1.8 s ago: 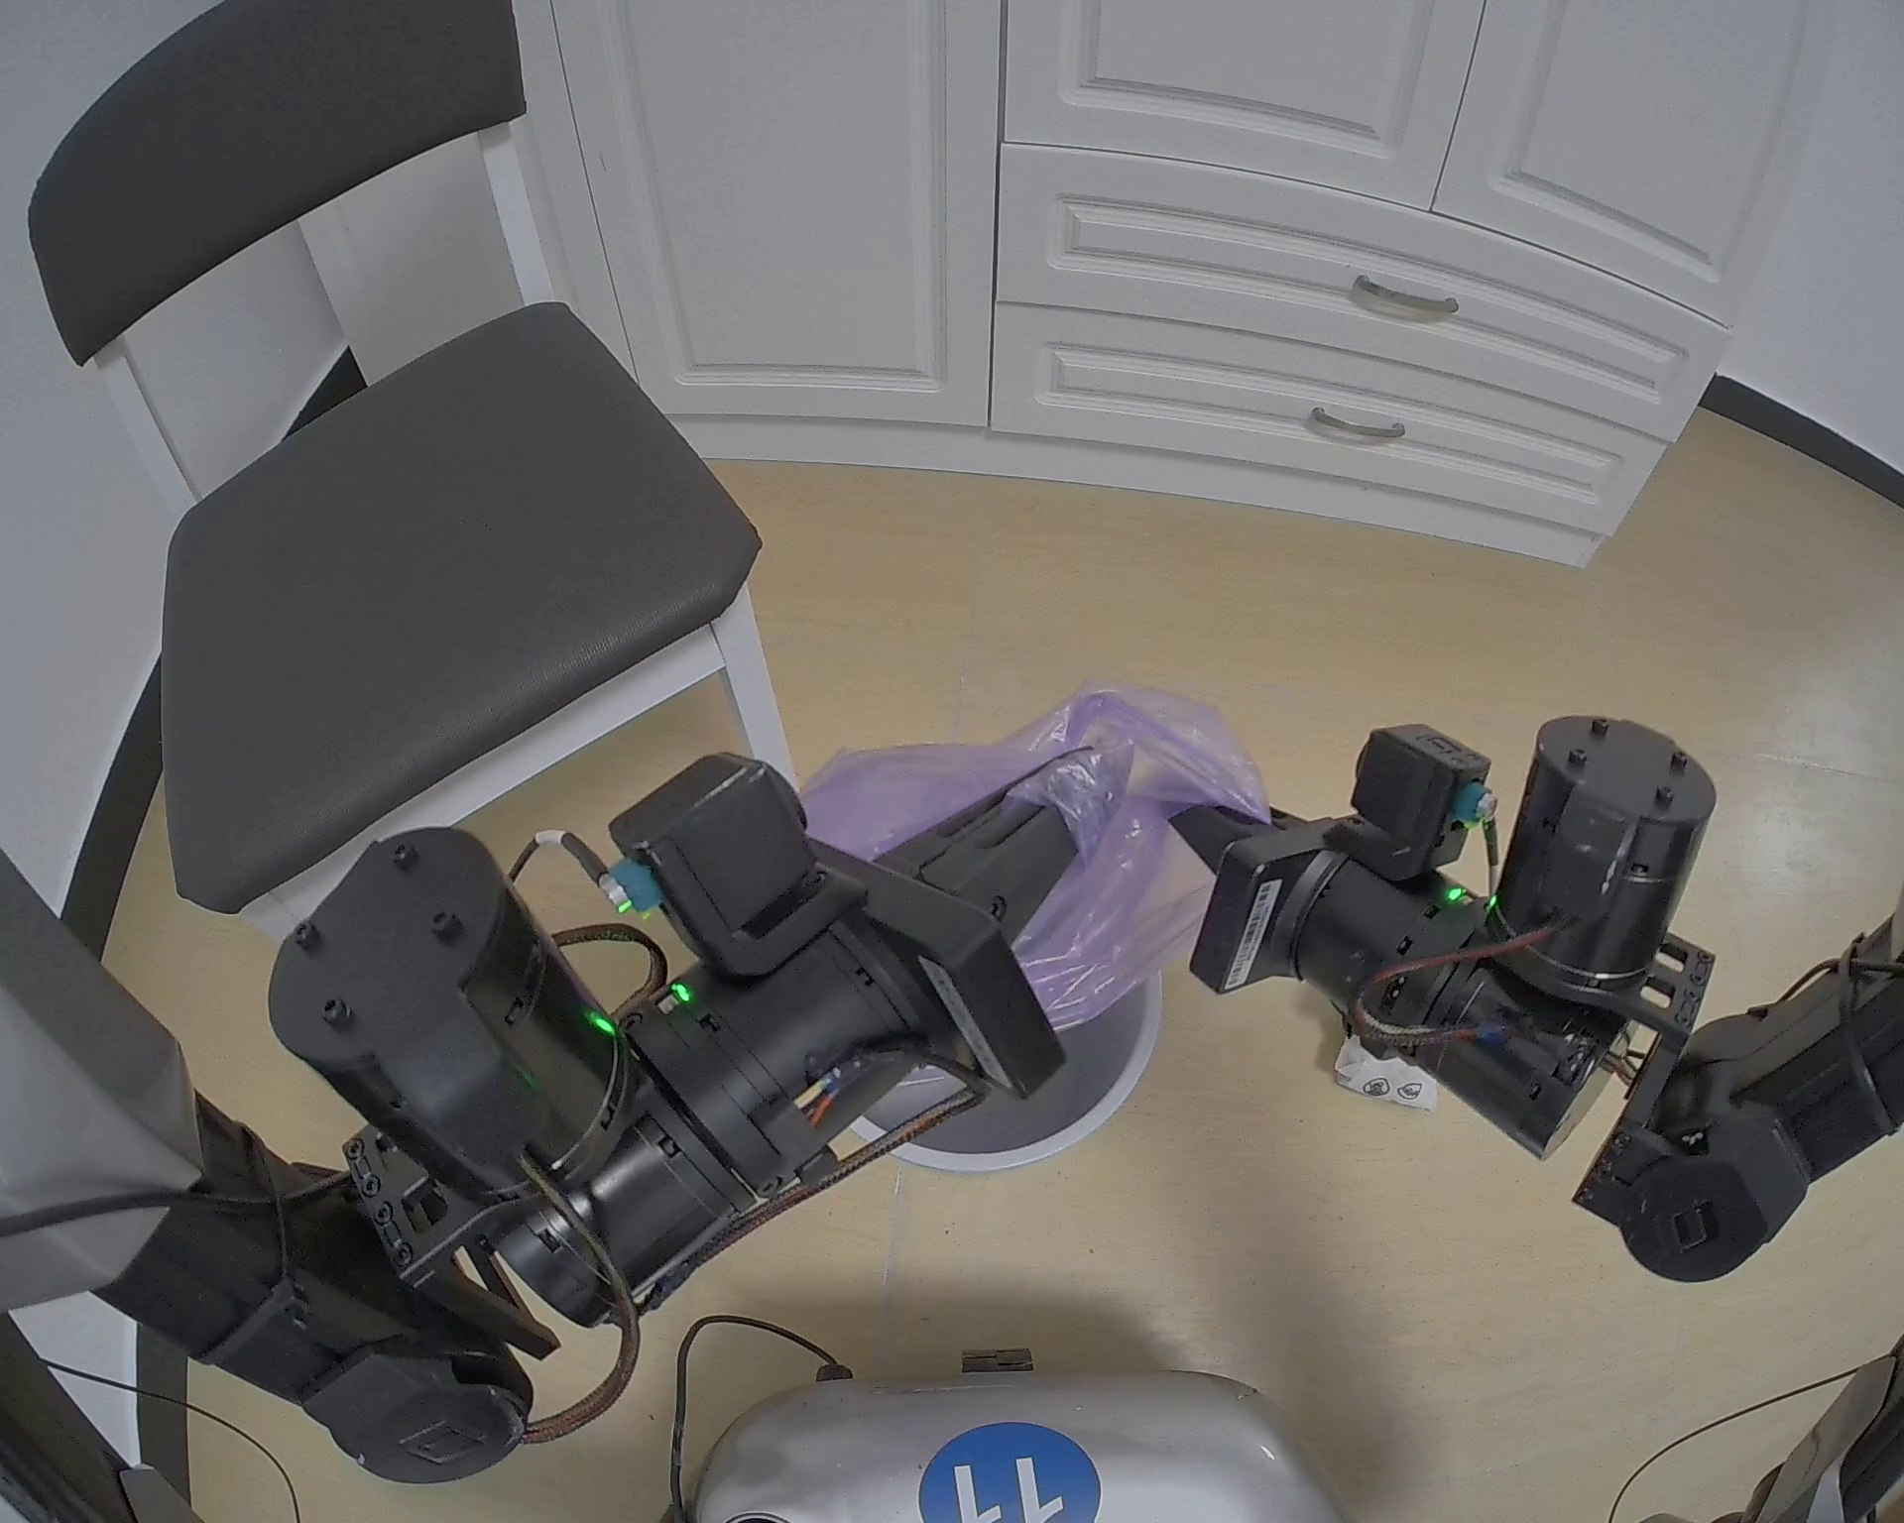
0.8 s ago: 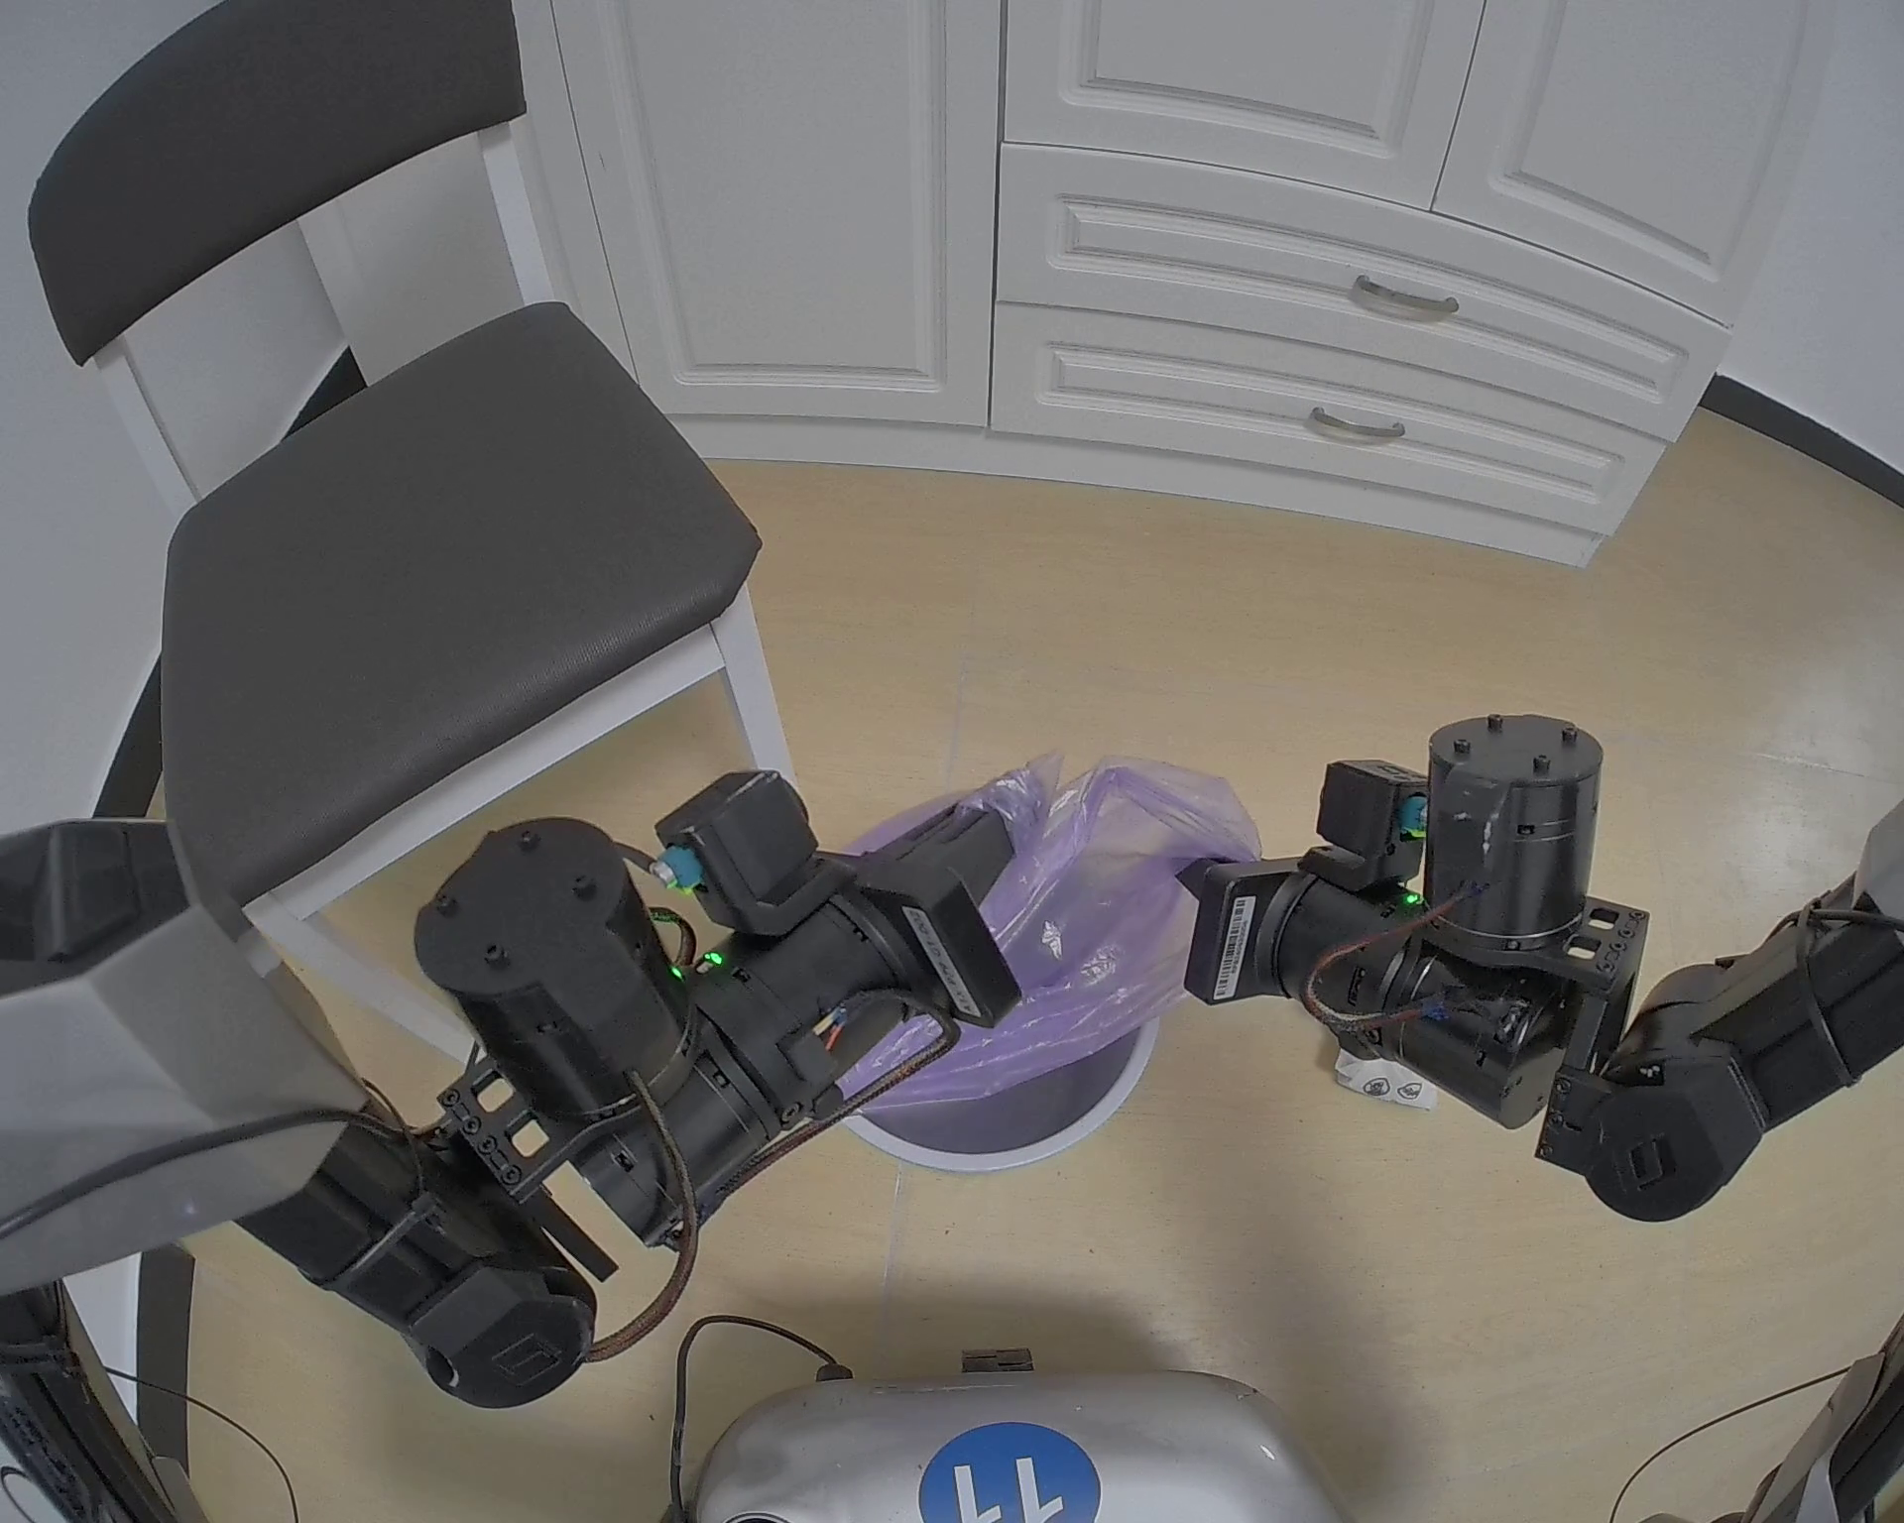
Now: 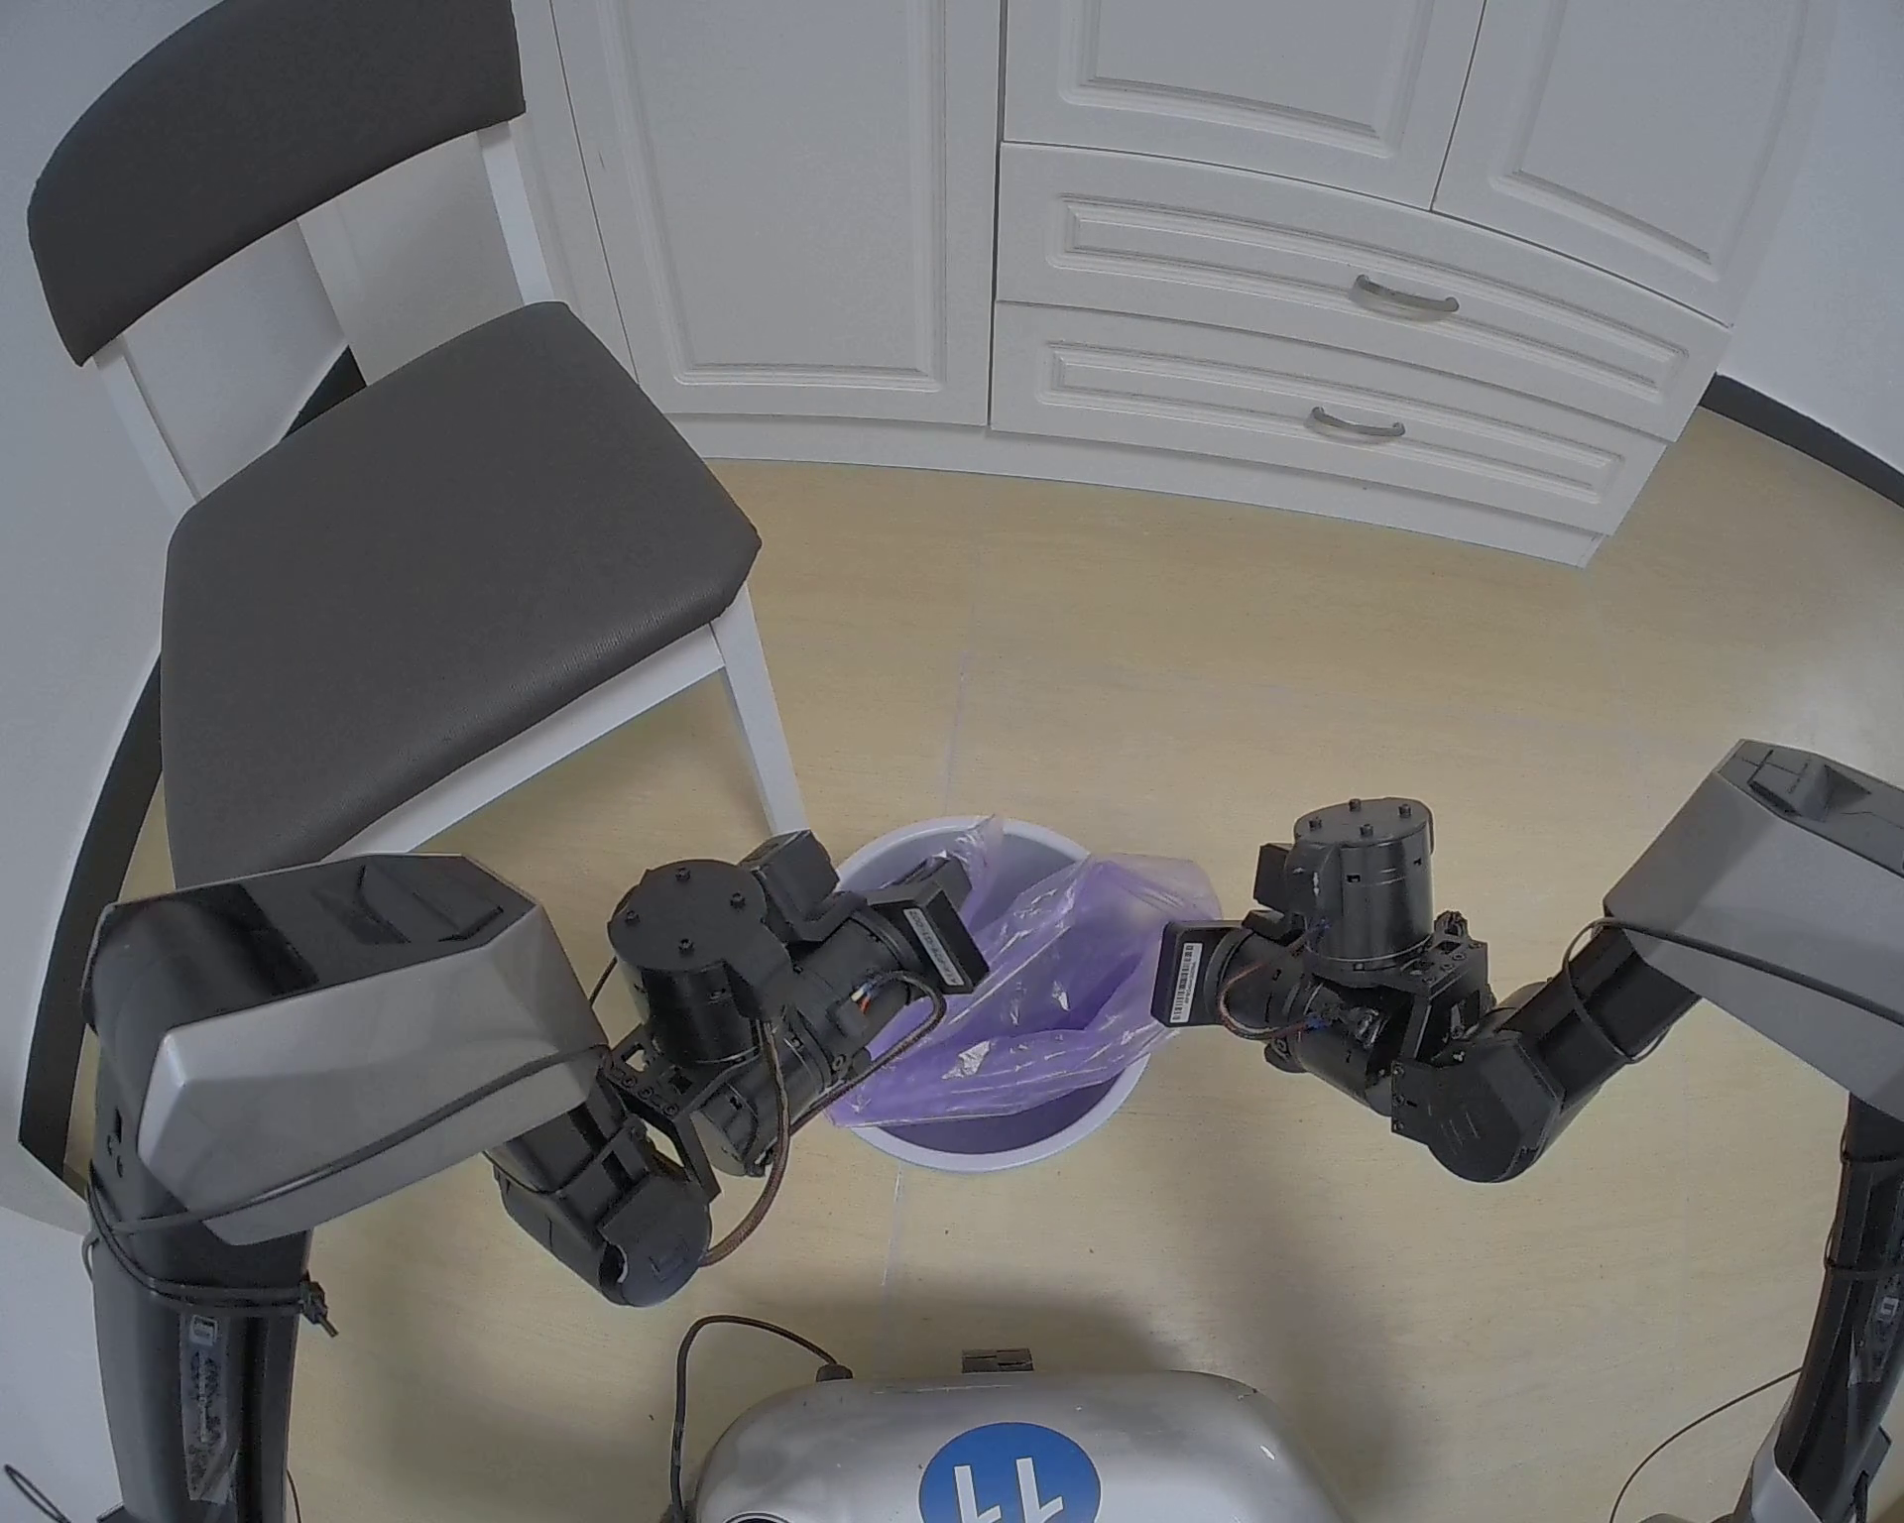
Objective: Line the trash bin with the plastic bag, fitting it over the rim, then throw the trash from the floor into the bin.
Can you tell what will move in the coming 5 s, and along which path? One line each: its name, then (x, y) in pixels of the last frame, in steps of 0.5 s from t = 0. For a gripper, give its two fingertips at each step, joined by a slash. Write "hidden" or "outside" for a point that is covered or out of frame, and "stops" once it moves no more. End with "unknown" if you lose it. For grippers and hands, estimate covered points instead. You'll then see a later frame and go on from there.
purple plastic bag: (1023, 993) (1017, 987) (1009, 976) (1002, 972) (1015, 1013) (1028, 1055) (1035, 1072) (1016, 1025) (1015, 1056) (1017, 1057) (1035, 1021)
robot's left gripper: (967, 847)/(974, 846) (851, 839)/(858, 838) (698, 854)/(705, 856) (655, 919)/(662, 922) (704, 1013)/(711, 1016) (675, 1069)/(682, 1073) (714, 1063)/(721, 1067) (721, 977)/(728, 980) (715, 1028)/(722, 1032) (701, 1024)/(708, 1027) (749, 925)/(756, 926)
robot's right gripper: (1172, 933)/(1179, 933) (1216, 929)/(1223, 929) (1312, 903)/(1318, 901) (1331, 950)/(1338, 947) (1358, 1008)/(1364, 1004) (1394, 1092)/(1399, 1087) (1358, 1105)/(1363, 1100) (1300, 995)/(1306, 991) (1314, 1076)/(1320, 1071) (1320, 1114)/(1325, 1109) (1366, 1011)/(1372, 1006)

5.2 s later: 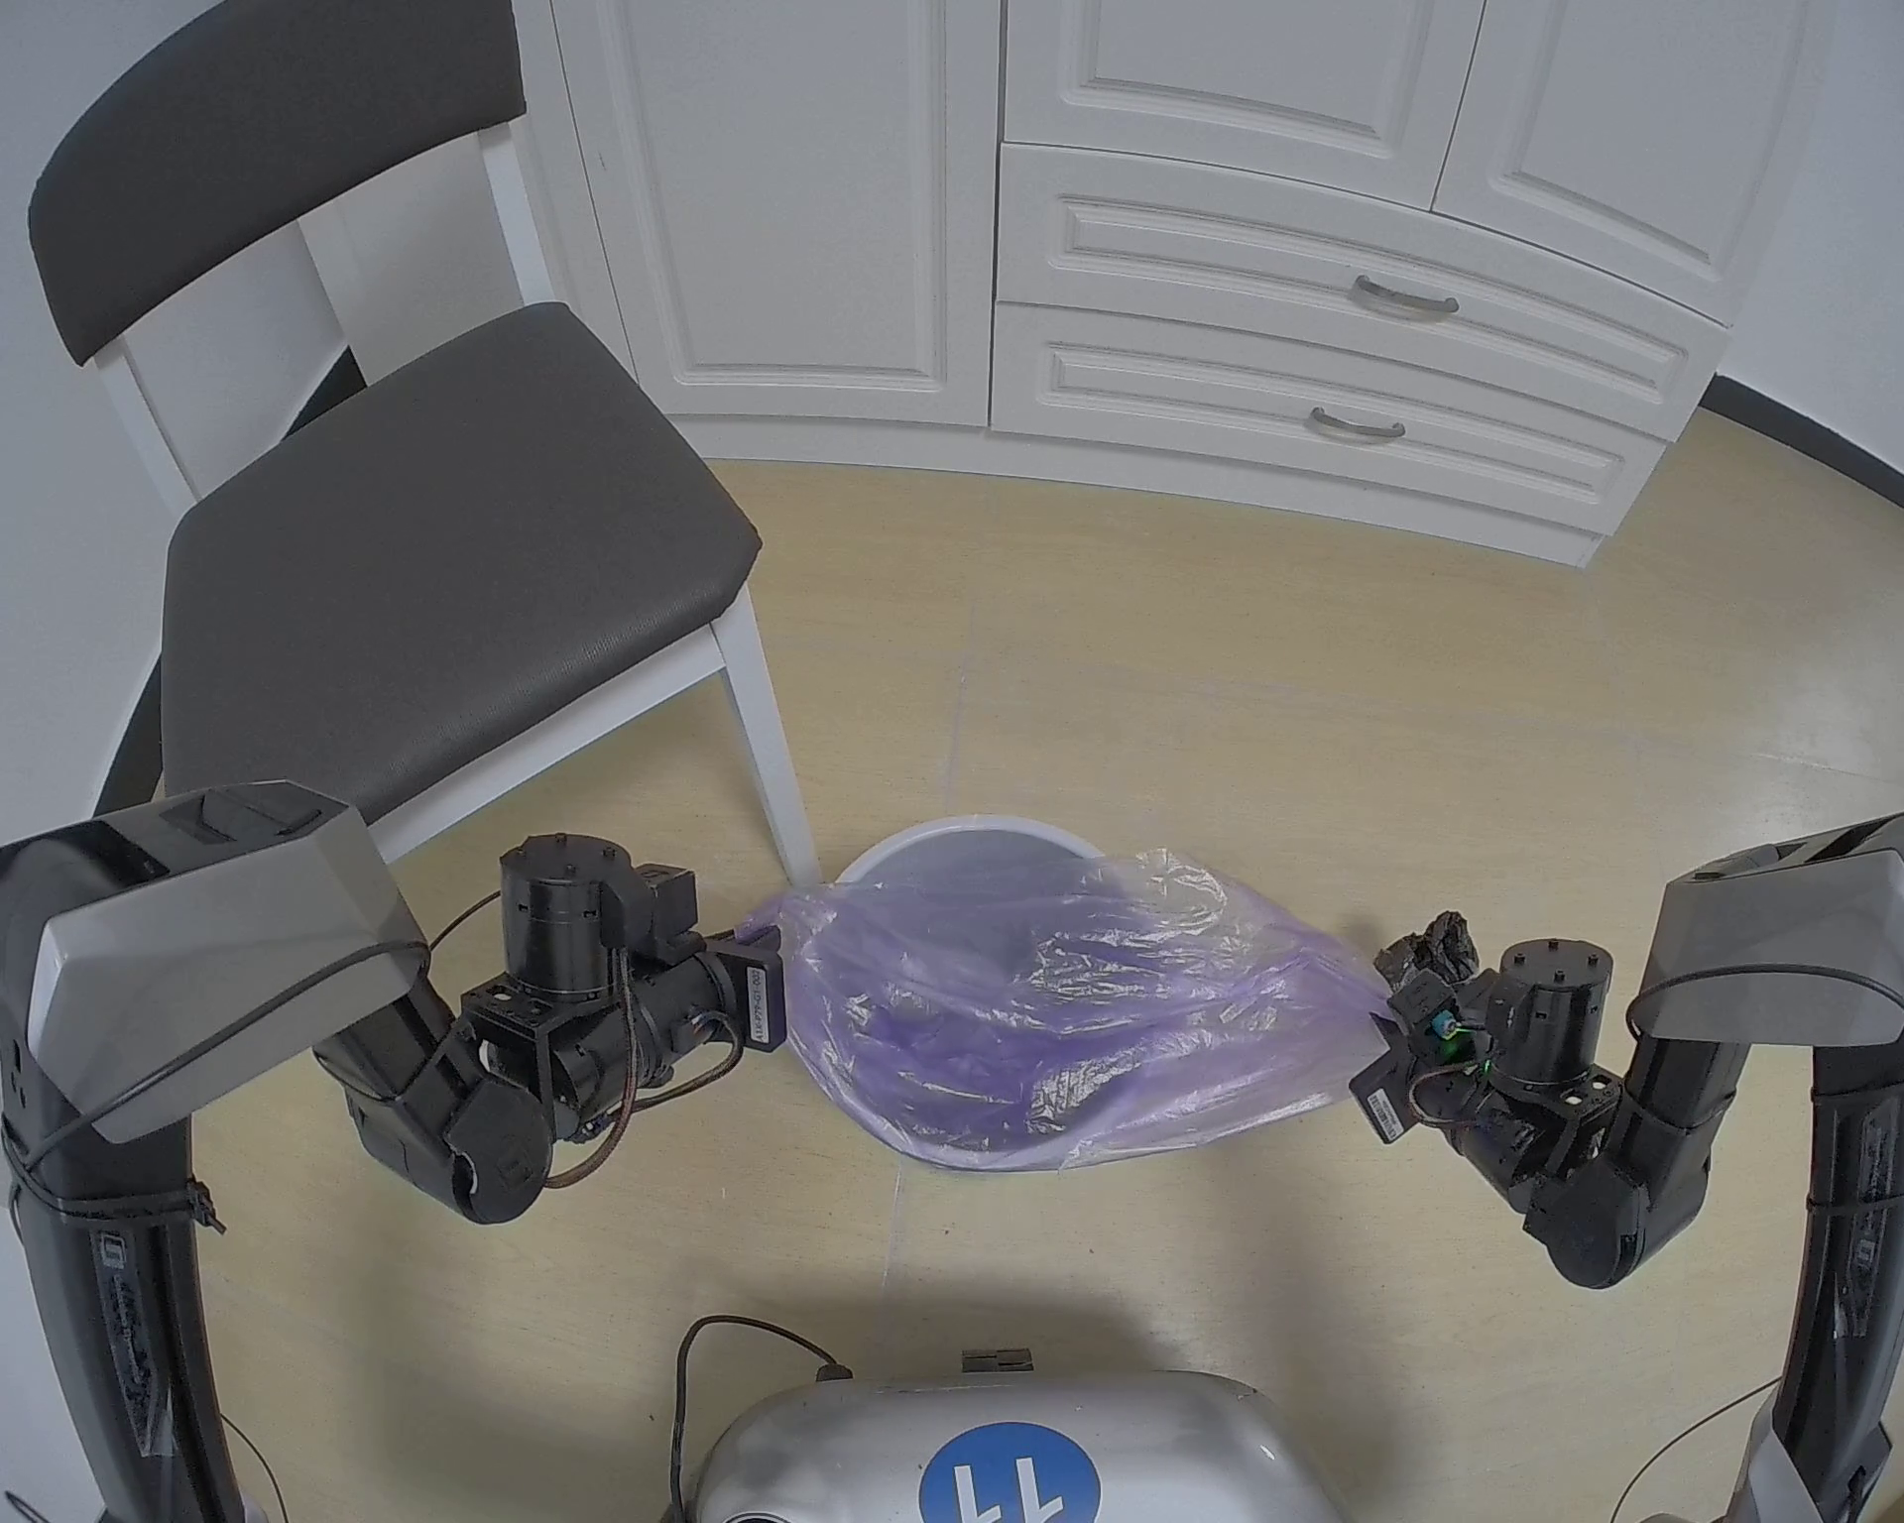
purple plastic bag: (1047, 1005) (1040, 1044) (1032, 1082) (1029, 1104) (1026, 1090) (1029, 1086) (1042, 1101) (1064, 1103) (1054, 1088) (1034, 1086) (1029, 1085)
robot's left gripper: (764, 935)/(772, 936) (708, 950)/(715, 951) (735, 1012)/(742, 1014) (717, 1047)/(724, 1049) (722, 1015)/(730, 1017) (729, 1012)/(736, 1016) (730, 1022)/(737, 1025) (709, 1031)/(716, 1033) (700, 1040)/(706, 1043) (690, 1037)/(697, 1039) (695, 1022)/(702, 1025)
robot's right gripper: (1379, 1008)/(1385, 1004) (1337, 1066)/(1343, 1061) (1331, 1116)/(1337, 1111) (1327, 1146)/(1332, 1140) (1322, 1133)/(1329, 1125) (1236, 1178)/(1326, 1050) (1280, 1150)/(1348, 1024) (1366, 1151)/(1369, 1058) (1384, 1138)/(1389, 1055) (1418, 1095)/(1423, 1010) (1343, 988)/(1430, 925)

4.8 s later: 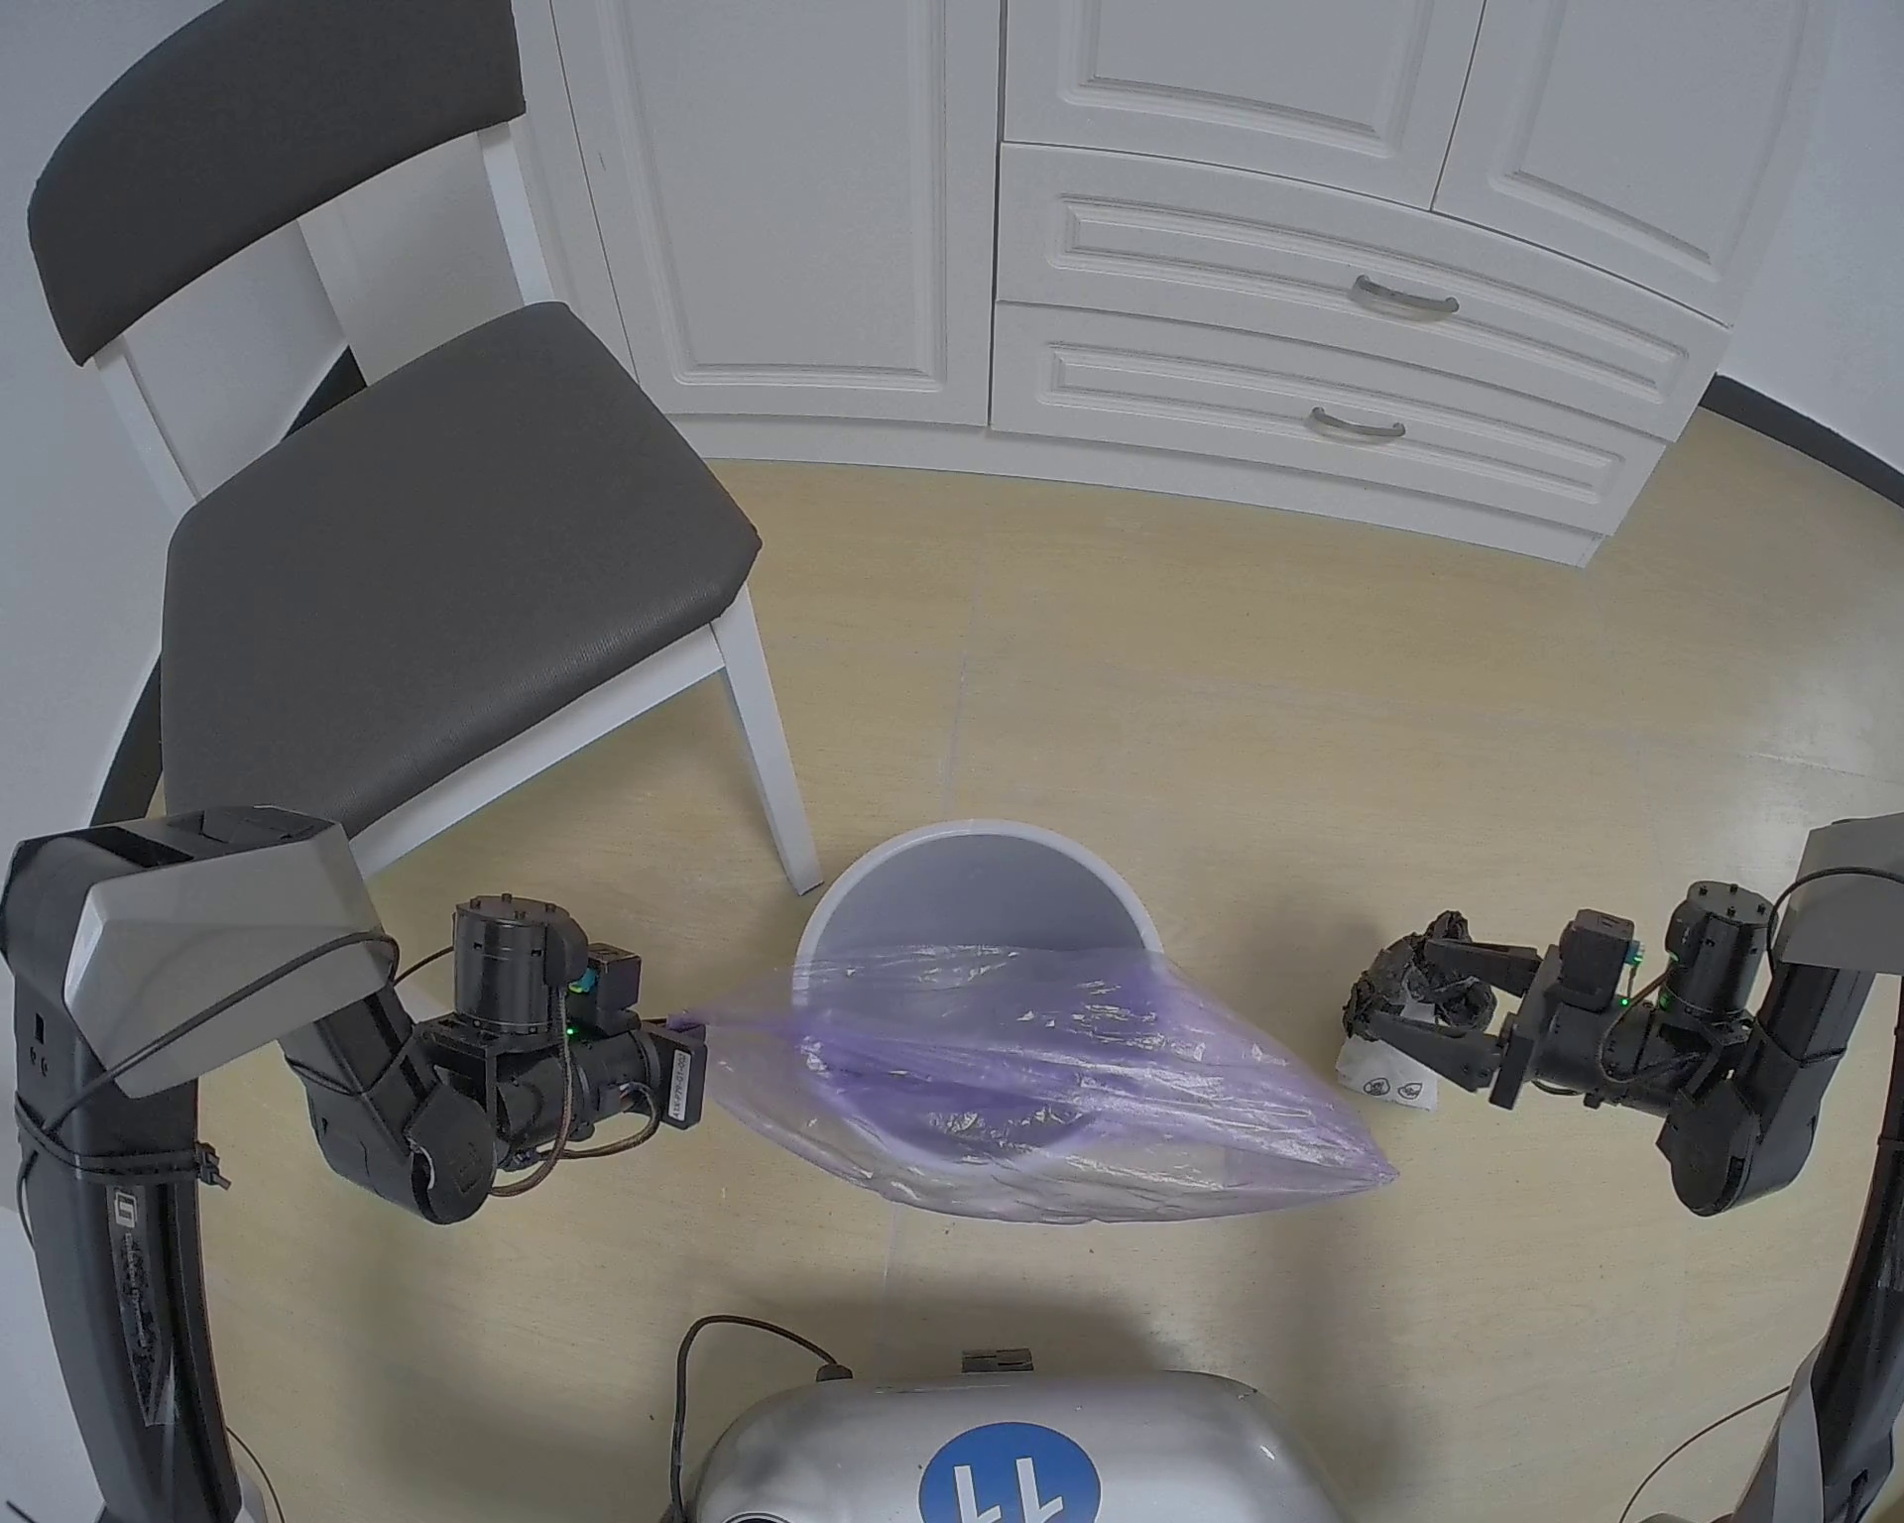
purple plastic bag: (1032, 1086) (1023, 1083) (1017, 1086) (1008, 1087) (999, 1089) (997, 1089) (995, 1090) (993, 1086) (997, 1033) (1002, 966) (995, 954)
robot's left gripper: (691, 1029)/(698, 1031) (706, 1011)/(713, 1014) (705, 1013)/(732, 1024) (646, 967)/(762, 1029) (570, 879)/(690, 947) (544, 840)/(667, 918) (555, 852)/(679, 937) (557, 854)/(681, 939) (565, 841)/(688, 926) stops
robot's right gripper: (1381, 1031)/(1430, 961) (1340, 957)/(1462, 884) (1184, 913)/(1327, 813) (1093, 1073)/(1206, 929) (1096, 1025)/(1170, 855) (1040, 1049)/(1100, 882) (1028, 1082)/(1080, 921) (1013, 1063)/(1047, 965) (993, 857)/(997, 850) (978, 693)/(982, 687) (1005, 701)/(1011, 695)

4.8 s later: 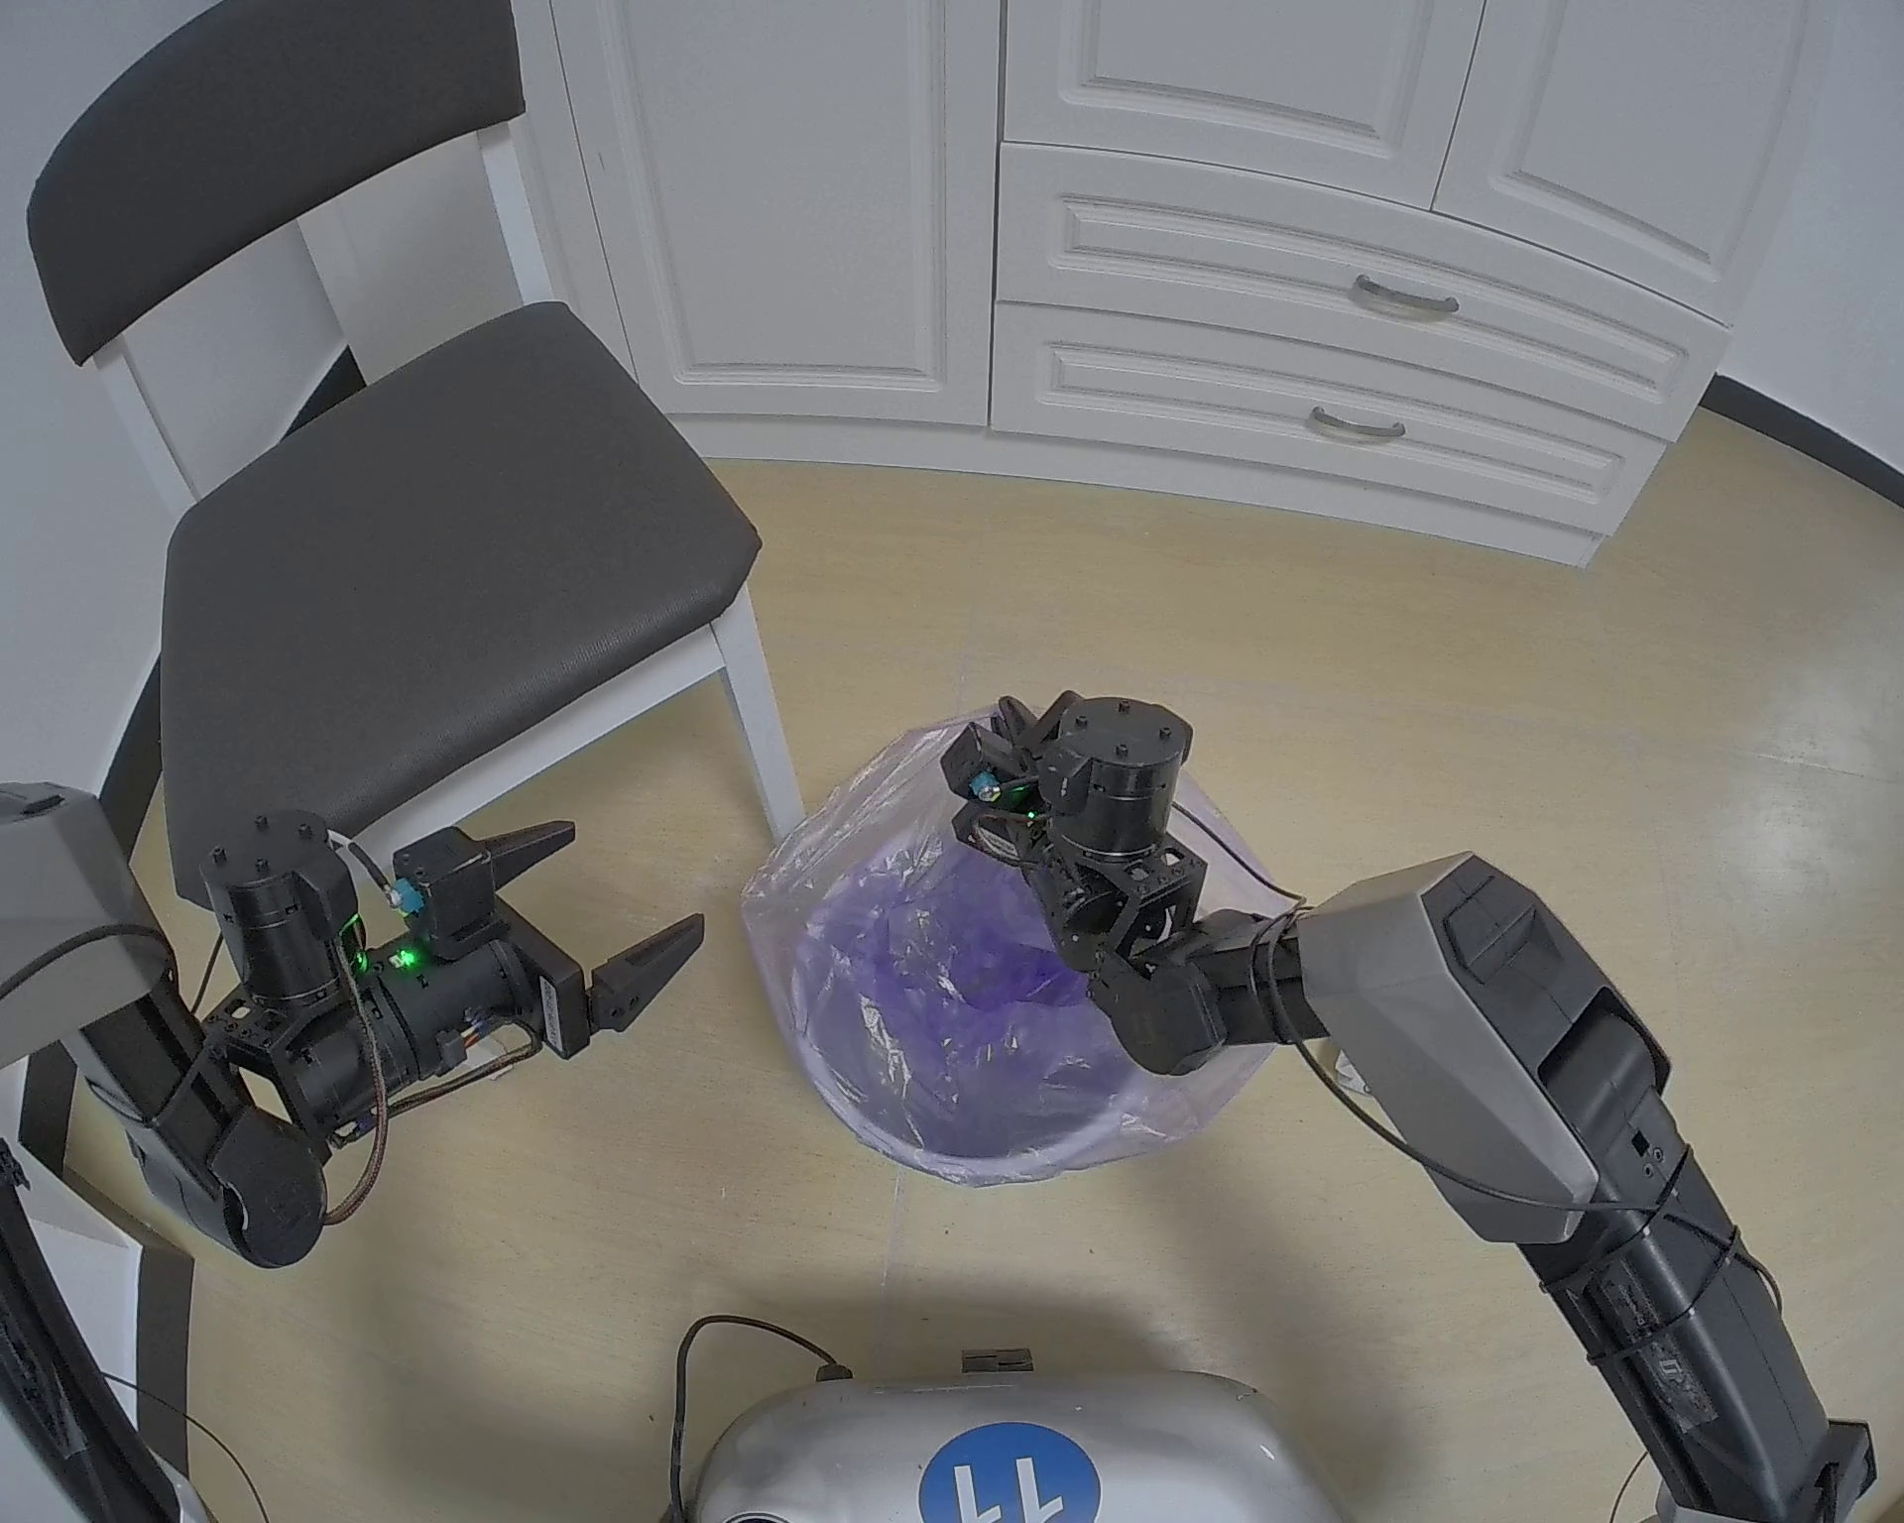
robot's left gripper: (567, 835)/(692, 922) (573, 846)/(697, 934) (622, 872)/(749, 968) (660, 917)/(801, 952) (660, 876)/(809, 890) (670, 871)/(817, 885) (615, 879)/(750, 888) (631, 895)/(761, 904) (638, 880)/(767, 886) (630, 886)/(758, 892) (626, 903)/(752, 910)
robot's right gripper: (1003, 713)/(1007, 708) (948, 729)/(1030, 631) (1015, 816)/(1139, 683) (1159, 839)/(1339, 822) (1163, 841)/(1330, 837) (1149, 911)/(1309, 897) (1175, 899)/(1329, 886) (1222, 854)/(1362, 850) (1216, 895)/(1345, 903) (1216, 860)/(1336, 899) (1221, 932)/(1345, 951)

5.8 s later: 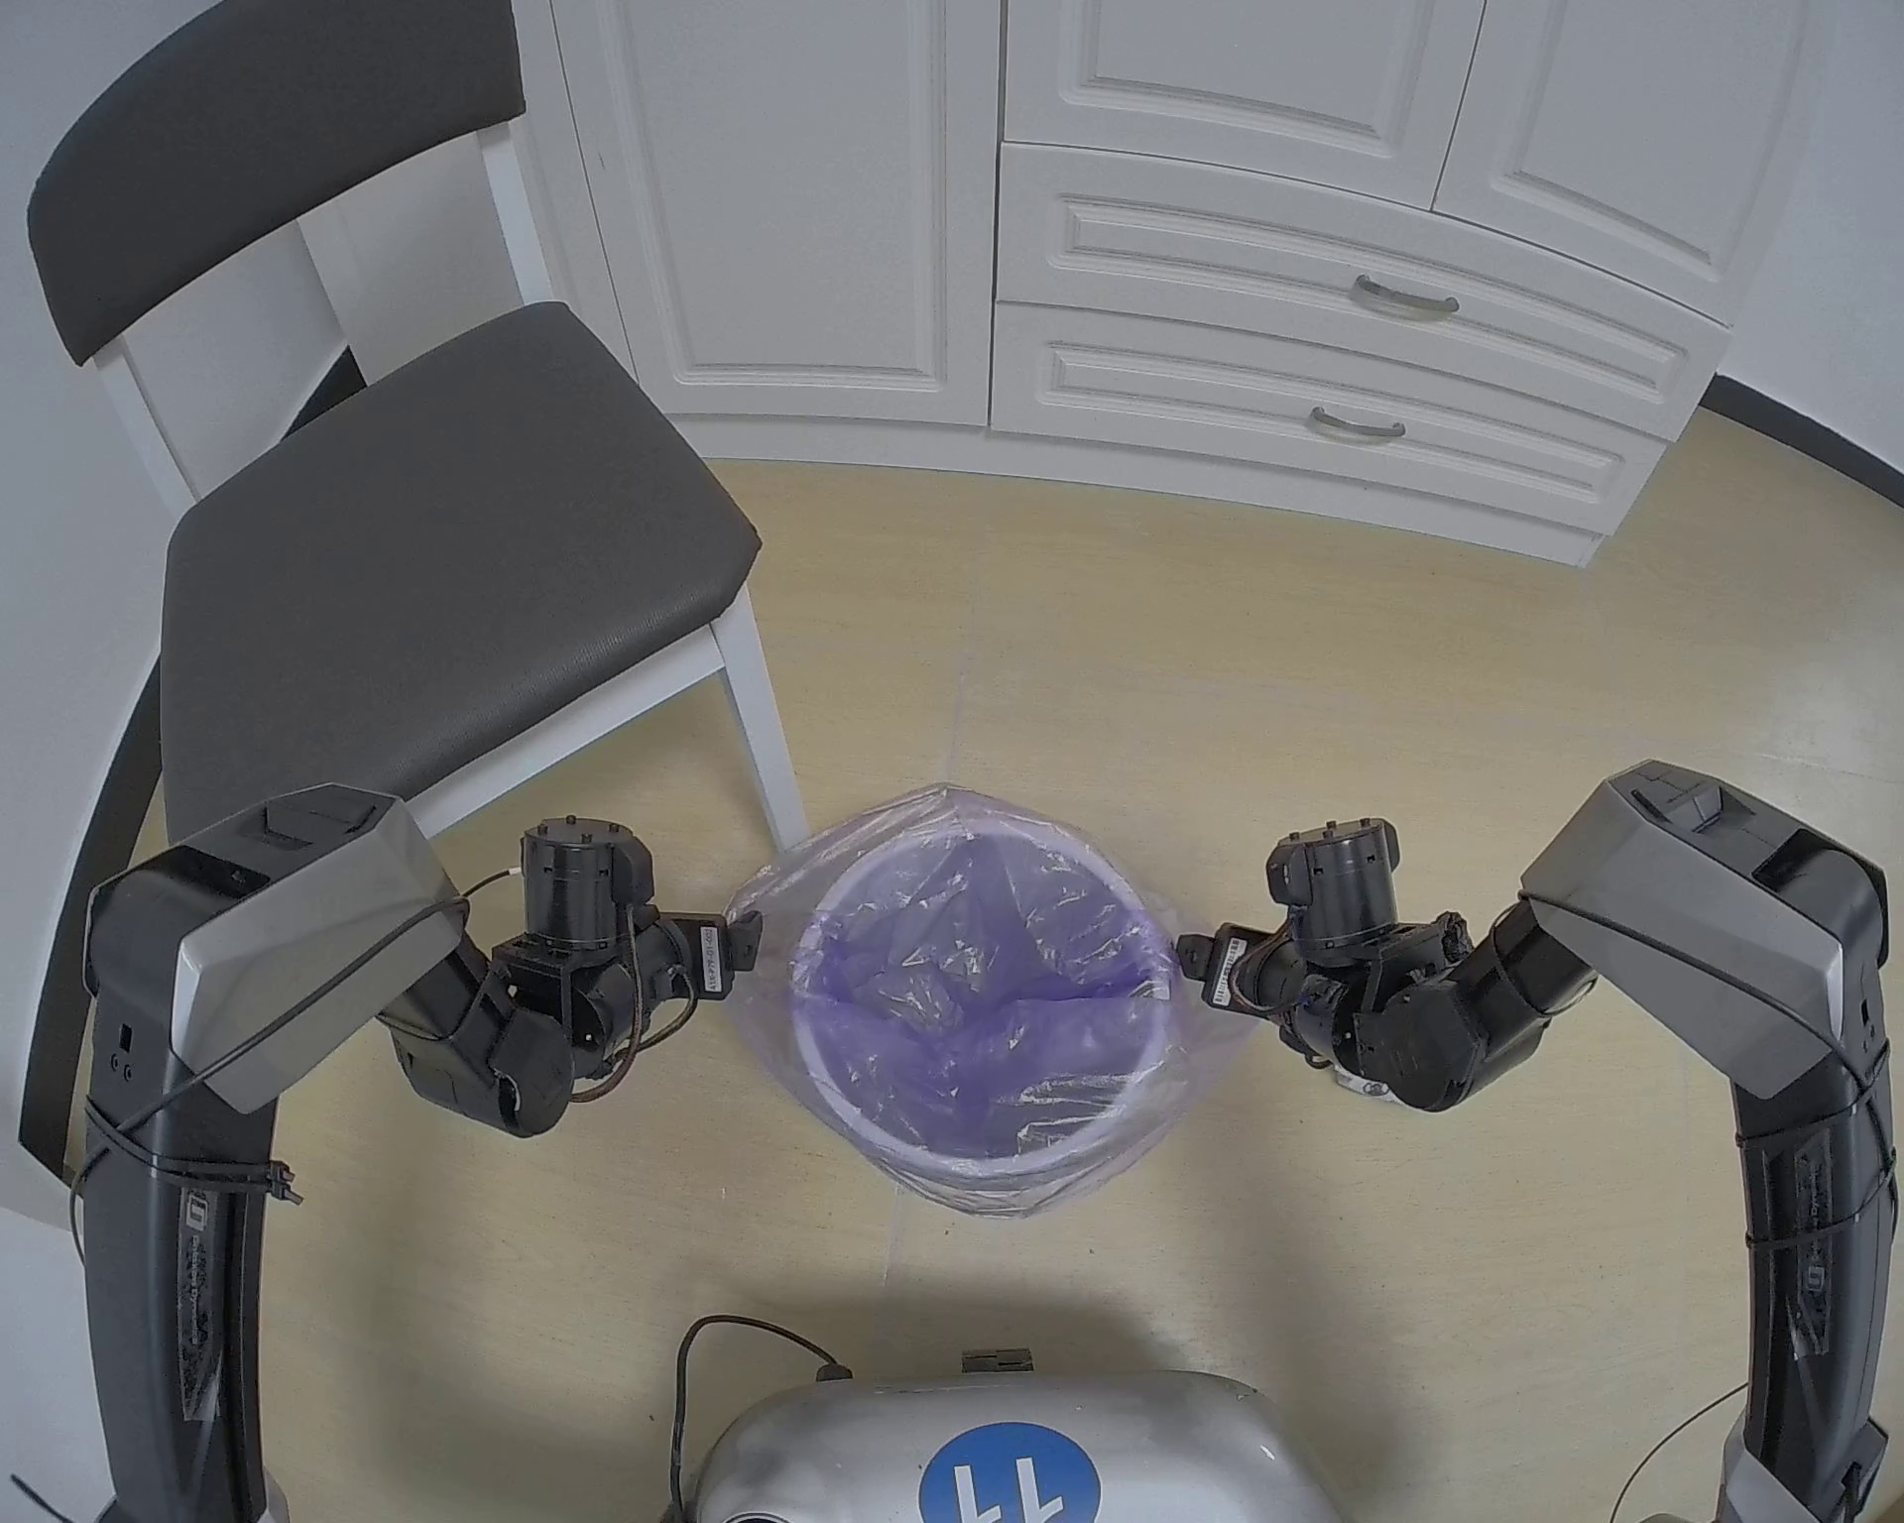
robot's left gripper: (625, 915)/(749, 920) (615, 992)/(738, 1016) (599, 976)/(724, 1002) (617, 999)/(740, 1046) (670, 1050)/(790, 1095) (663, 1080)/(783, 1120) (651, 1077)/(767, 1132) (628, 1022)/(741, 1084) (637, 1034)/(750, 1094) (653, 1018)/(769, 1064) (690, 1055)/(805, 1099)
robot's right gripper: (1191, 948)/(1310, 974) (1206, 998)/(1327, 1008) (1216, 991)/(1338, 1001) (1220, 1089)/(1342, 1066) (1189, 1125)/(1305, 1103) (1212, 1126)/(1328, 1109) (1223, 1152)/(1333, 1117) (1197, 1162)/(1303, 1114) (1128, 1182)/(1234, 1164) (1148, 1127)/(1266, 1128) (1191, 1108)/(1313, 1075)

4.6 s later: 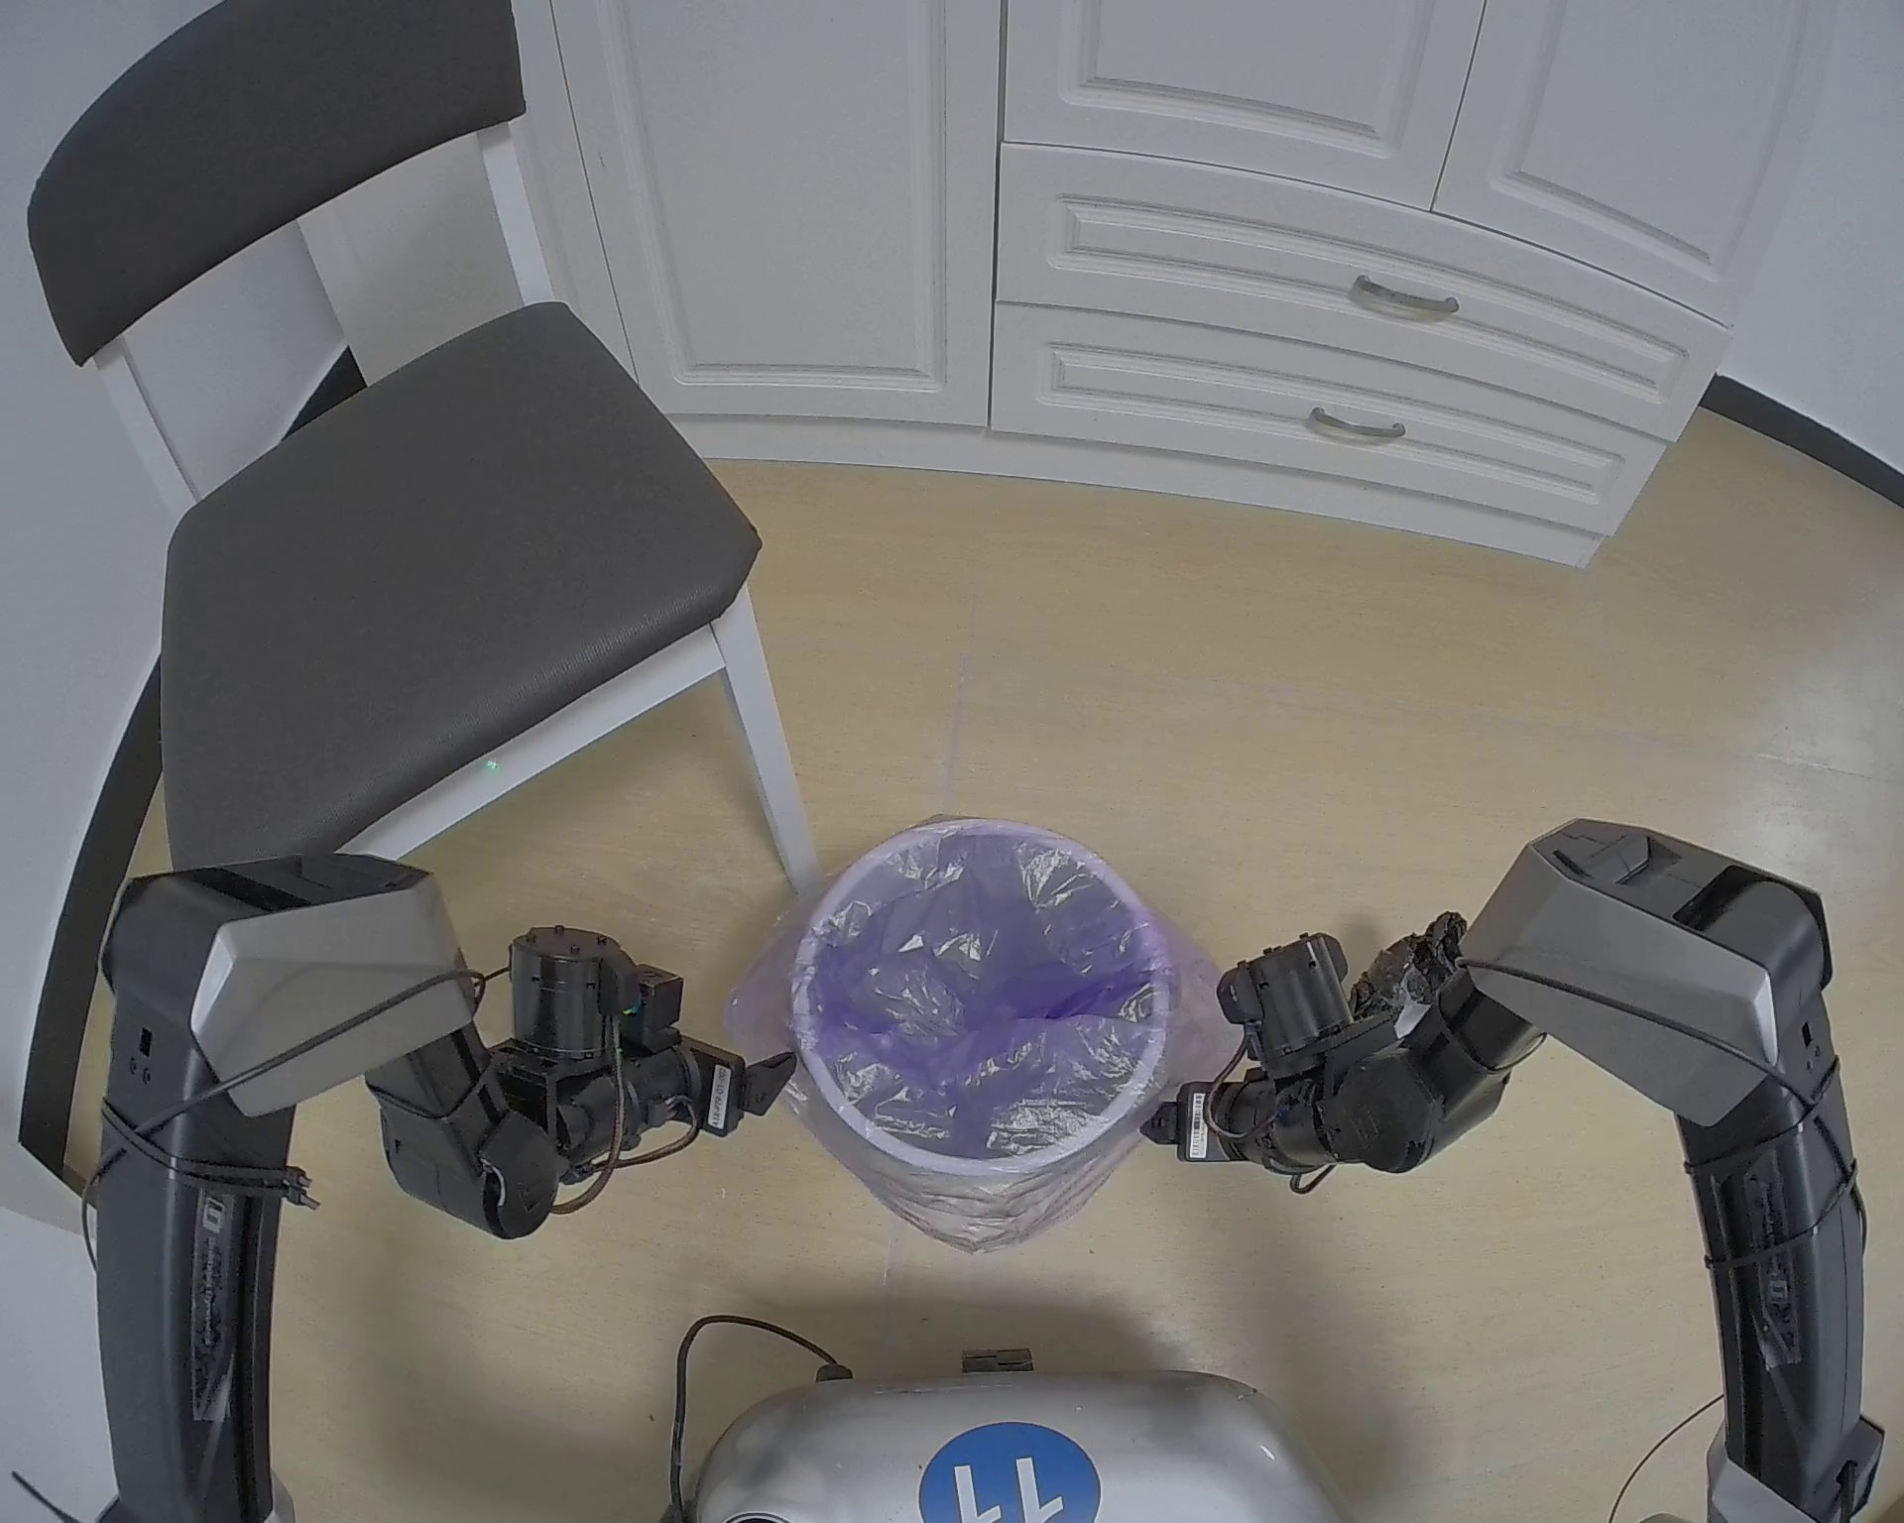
robot's left gripper: (668, 1017)/(784, 1058) (683, 1060)/(799, 1105) (684, 1072)/(820, 1113) (620, 1061)/(773, 1117) (547, 1009)/(703, 1051) (495, 1008)/(659, 1054) (546, 1025)/(715, 1087) (523, 1013)/(691, 1069) (497, 992)/(664, 1042) stops
robot's right gripper: (1153, 1127)/(1273, 1127) (1213, 1097)/(1335, 1054) (1327, 1024)/(1452, 966) (1305, 1125)/(1426, 1031) (1218, 1202)/(1324, 1094) (1239, 1276)/(1336, 1167) (1250, 1242)/(1354, 1136) (1242, 1165)/(1363, 1067) (1244, 1118)/(1373, 1014) (1208, 1119)/(1335, 1016) (1209, 1083)/(1342, 979)

